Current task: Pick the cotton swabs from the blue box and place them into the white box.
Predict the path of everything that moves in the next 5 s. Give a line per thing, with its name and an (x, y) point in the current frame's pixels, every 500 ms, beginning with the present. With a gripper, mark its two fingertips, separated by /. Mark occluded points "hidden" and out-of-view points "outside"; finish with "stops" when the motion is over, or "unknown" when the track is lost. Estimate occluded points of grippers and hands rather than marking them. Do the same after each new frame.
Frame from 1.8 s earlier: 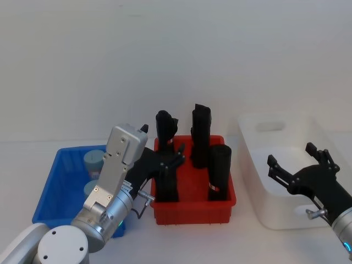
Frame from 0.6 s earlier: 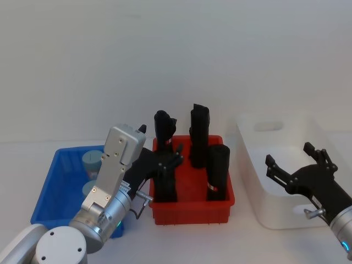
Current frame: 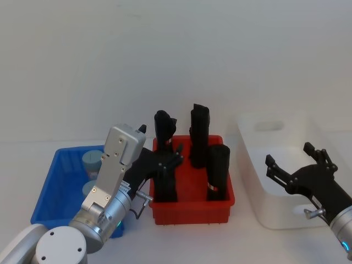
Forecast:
black garbage bag roll: (218, 173) (218, 173) (218, 173) (218, 173) (218, 173) (218, 173) (218, 173) (218, 173) (218, 173) (215, 173) (214, 167)
robot's right gripper: (269, 159)/(306, 147) (269, 159)/(306, 147) (269, 159)/(306, 147) (260, 155)/(295, 141) (242, 156)/(274, 139) (228, 161)/(258, 142) (215, 162)/(245, 145) (203, 166)/(233, 151) (198, 166)/(227, 152) (202, 163)/(218, 156) (203, 159)/(218, 152)

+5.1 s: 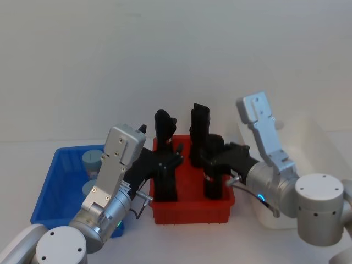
black garbage bag roll: (213, 166) (224, 127) (256, 93) (289, 85) (293, 93) (277, 153) (271, 156) (273, 164) stops
robot's left gripper: (144, 130)/(179, 148) (144, 130)/(179, 148) (144, 130)/(179, 148) (144, 130)/(179, 148) (144, 130)/(179, 148) (144, 130)/(179, 148) (130, 127)/(165, 145) (86, 140)/(124, 155) (68, 170)/(106, 184) (72, 181)/(108, 195) (73, 186)/(107, 200)
robot's right gripper: (203, 152)/(218, 145) (212, 114)/(228, 108) (253, 73)/(272, 67) (294, 65)/(314, 60) (286, 80)/(305, 75) (274, 88)/(306, 80) (270, 91)/(307, 81) stops

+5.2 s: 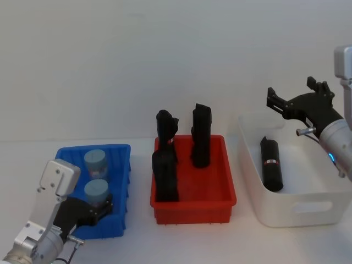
blue-lidded cotton swab jar: (97, 197) (97, 197) (97, 197) (97, 197) (97, 197) (97, 197) (97, 197) (97, 197) (97, 197) (97, 195) (102, 178)
robot's left gripper: (73, 186)/(107, 199) (81, 184)/(114, 198) (81, 184)/(114, 196) (76, 184)/(109, 195) (76, 185)/(108, 194) (81, 184)/(112, 191) (83, 184)/(114, 191) (82, 187)/(113, 194) (84, 189)/(110, 195) (87, 190)/(107, 195) (86, 176)/(107, 181)

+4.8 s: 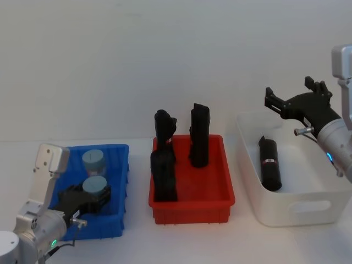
blue-lidded cotton swab jar: (97, 194) (110, 155) (122, 117) (148, 78) (195, 47) (215, 45) (209, 52) (203, 61) (201, 66) (200, 69) (199, 70)
robot's left gripper: (86, 186)/(107, 190) (86, 158)/(108, 163) (100, 113)/(123, 121) (134, 62)/(159, 74) (185, 28)/(211, 47) (204, 27)/(230, 47) (196, 35)/(221, 55) (190, 46)/(215, 64) (189, 52)/(213, 69) (188, 54)/(211, 71) (187, 54)/(210, 71)
robot's right gripper: (269, 92)/(307, 82) (267, 92)/(304, 81) (250, 96)/(285, 80) (231, 105)/(263, 84) (212, 113)/(242, 89) (192, 115)/(220, 88) (190, 112)/(219, 84) (191, 98)/(220, 67) (192, 90)/(222, 54) (192, 93)/(221, 55) (188, 93)/(217, 56)

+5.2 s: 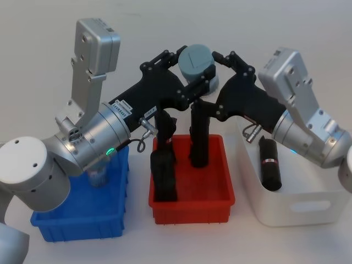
blue-lidded cotton swab jar: (199, 70) (200, 69) (201, 68) (214, 64) (246, 65) (283, 81) (298, 106) (297, 129) (291, 136) (292, 153) (294, 165)
robot's left gripper: (187, 54)/(210, 71) (186, 54)/(210, 71) (183, 52)/(213, 74) (180, 51)/(215, 77) stops
robot's right gripper: (188, 92)/(215, 57) (191, 86)/(209, 63) (191, 85)/(209, 62) (203, 82)/(222, 60) (235, 79)/(257, 62) (273, 91)/(297, 81) (289, 119)/(312, 114) (285, 140)/(306, 137) (278, 143)/(299, 140) (274, 145)/(299, 141) (270, 146)/(302, 141)

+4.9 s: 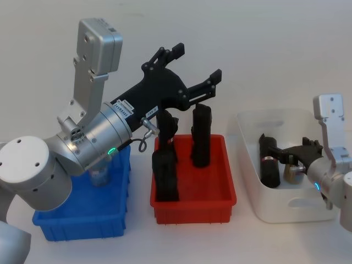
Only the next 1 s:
robot's right gripper: (270, 146)/(302, 141) (270, 143)/(302, 138) (276, 123)/(312, 119)

